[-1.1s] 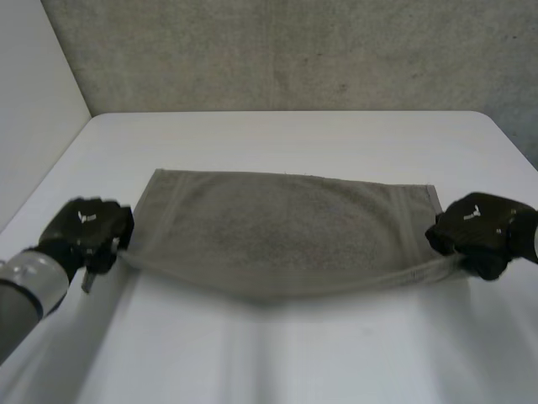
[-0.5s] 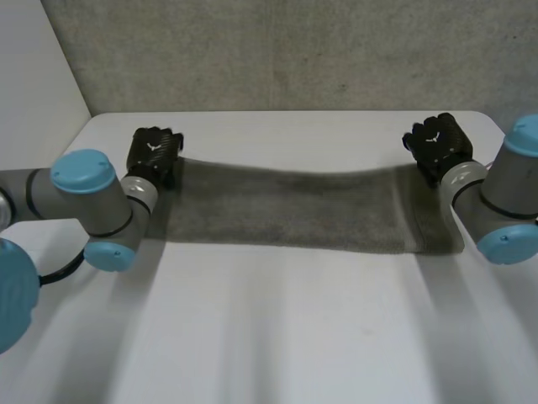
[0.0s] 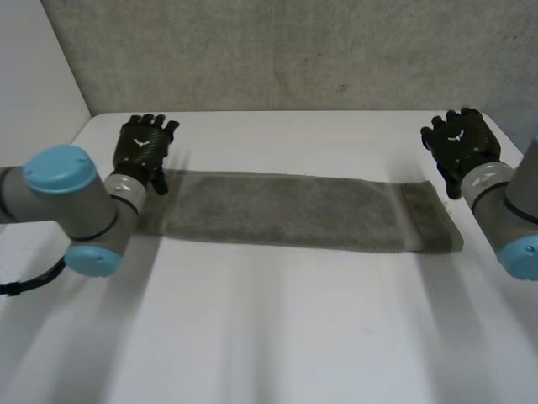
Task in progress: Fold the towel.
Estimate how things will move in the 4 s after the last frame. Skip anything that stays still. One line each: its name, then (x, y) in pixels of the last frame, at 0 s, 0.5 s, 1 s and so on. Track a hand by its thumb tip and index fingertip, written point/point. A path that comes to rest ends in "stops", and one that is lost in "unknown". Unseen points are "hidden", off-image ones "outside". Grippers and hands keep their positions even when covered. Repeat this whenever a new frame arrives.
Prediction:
gray towel: (296, 211) (296, 211) (324, 215) (328, 219) (292, 220) (293, 221) (302, 222) (313, 227) (308, 233)
left hand: (162, 191)/(176, 124) (169, 235)/(174, 156) (168, 234)/(173, 154) (167, 232)/(171, 152) (181, 227)/(188, 146) (214, 234)/(226, 156) (227, 232)/(243, 151) (223, 191)/(238, 97) (229, 187)/(242, 93)
right hand: (454, 196)/(425, 132) (444, 253)/(426, 210) (492, 230)/(483, 204) (410, 217)/(400, 198) (273, 228)/(251, 198) (361, 234)/(334, 192) (351, 228)/(339, 209) (315, 205)/(286, 171) (309, 224)/(262, 158)

